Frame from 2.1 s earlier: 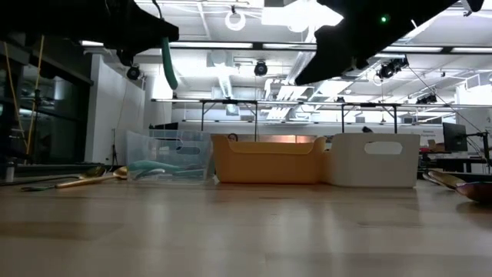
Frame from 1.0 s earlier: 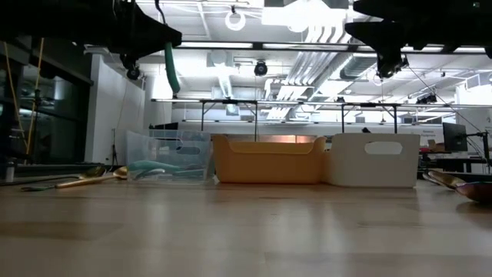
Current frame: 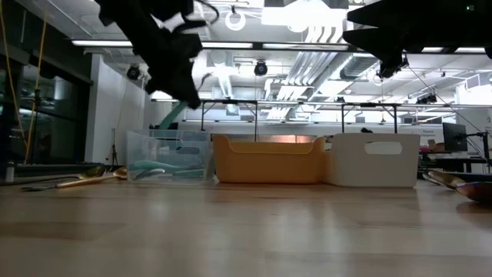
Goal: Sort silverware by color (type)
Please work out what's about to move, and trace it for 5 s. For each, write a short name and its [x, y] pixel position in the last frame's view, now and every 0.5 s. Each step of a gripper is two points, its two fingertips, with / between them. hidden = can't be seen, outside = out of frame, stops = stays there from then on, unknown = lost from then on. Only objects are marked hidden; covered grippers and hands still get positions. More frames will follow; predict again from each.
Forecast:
teal-handled fork: [181, 108] [165, 126] [168, 150] [168, 150] [168, 150] [168, 150] [167, 156] stops
robot's left gripper: [196, 109]/[198, 108] [177, 133]/[180, 133] [177, 134]/[180, 132] [179, 81]/[183, 77] [188, 102]/[189, 102] [205, 135]/[205, 135] [199, 140]/[199, 140] [198, 114]/[198, 114] [206, 31]/[206, 31] [171, 20]/[171, 20] [162, 27]/[162, 27]
robot's right gripper: [348, 17]/[342, 34] [348, 16]/[342, 34] [348, 17]/[342, 34] [347, 18]/[342, 35] [344, 22]/[340, 38] [339, 32]/[337, 46] [340, 31]/[337, 47] [340, 31]/[337, 47] [340, 30]/[337, 45] [343, 25]/[338, 40] [342, 24]/[338, 39]

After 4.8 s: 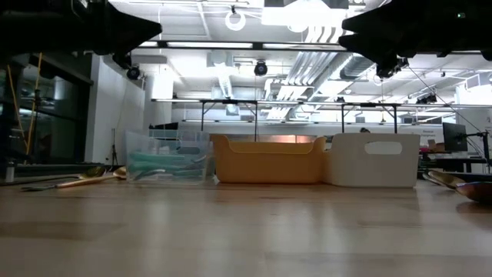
robot's right gripper: [343, 24]/[338, 39] [342, 24]/[338, 39] [342, 24]/[338, 39] [342, 24]/[338, 39] [342, 24]/[338, 39] [342, 23]/[338, 39] [342, 23]/[338, 39] [342, 23]/[338, 39] [336, 7]/[331, 26] [417, 98]/[420, 105] outside

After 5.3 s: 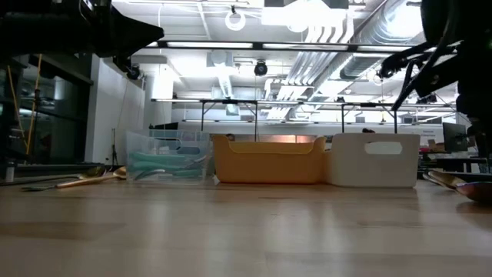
copper-gold spoon: [472, 184] [472, 184] [472, 184] [472, 184] [472, 184] [472, 184] [472, 184] [471, 184] [470, 182] [467, 171] [429, 143]
robot's right gripper: outside outside outside outside outside outside outside outside outside outside [490, 132]/[490, 132]

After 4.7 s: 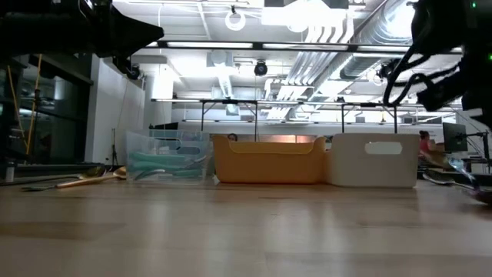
copper-gold spoon: [466, 166] [405, 128] [343, 90] [289, 59] [270, 57] [264, 54] [253, 63] [249, 94] [257, 128] [266, 162] hidden
robot's left gripper: [164, 32]/[164, 32] [164, 32]/[164, 32] [164, 32]/[164, 32] [166, 16]/[166, 16] [173, 14]/[173, 14] stops
robot's right gripper: outside [481, 121]/[481, 120] [390, 105]/[390, 105] [273, 44]/[273, 45] [265, 51]/[265, 51] [265, 50]/[265, 50] [246, 55]/[246, 55] [246, 106]/[246, 106] [257, 143]/[257, 143] [263, 159]/[263, 159] [267, 160]/[267, 158]

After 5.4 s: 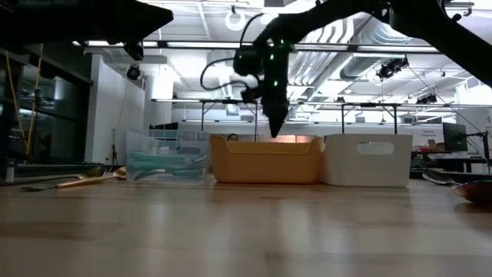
robot's left gripper: [173, 15]/[173, 15] [173, 19]/[173, 19] [173, 19]/[173, 19] [174, 22]/[174, 22] [175, 24]/[175, 24] [175, 29]/[175, 29] [174, 69]/[174, 65] [114, 123]/[123, 117] [67, 154]/[78, 156] [64, 165]/[75, 170] [51, 177]/[63, 182]
robot's right gripper: [275, 136]/[275, 133] [309, 101]/[309, 103] [304, 63]/[305, 69] [298, 47]/[297, 54] [305, 28]/[300, 36] [303, 18]/[299, 27] [303, 18]/[299, 27] [303, 18]/[299, 27] [301, 21]/[298, 29] [301, 21]/[298, 29] [301, 14]/[298, 22]

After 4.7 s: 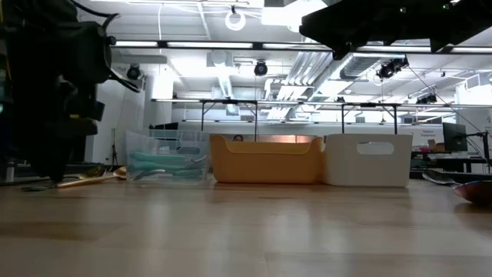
dark silver fork: [46, 179] [48, 179] [60, 168] [90, 141] [130, 96] [180, 38] [196, 38] [218, 43] [231, 46] [234, 46] [236, 46]
robot's left gripper: [45, 176]/[57, 182] [52, 178]/[63, 182] [57, 180]/[58, 180] [79, 149]/[79, 149] [136, 91]/[136, 91] [188, 26]/[188, 26] [201, 37]/[201, 37] [223, 38]/[223, 38] [234, 40]/[234, 40] [237, 37]/[237, 37] [234, 50]/[235, 47]
robot's right gripper: [301, 21]/[298, 29] [301, 14]/[298, 22] [301, 14]/[298, 22] [301, 14]/[298, 22] [301, 15]/[298, 23] [300, 21]/[297, 30] [298, 23]/[295, 32] [264, 24]/[264, 34] [235, 24]/[235, 34] [230, 20]/[230, 30] [233, 31]/[233, 32]

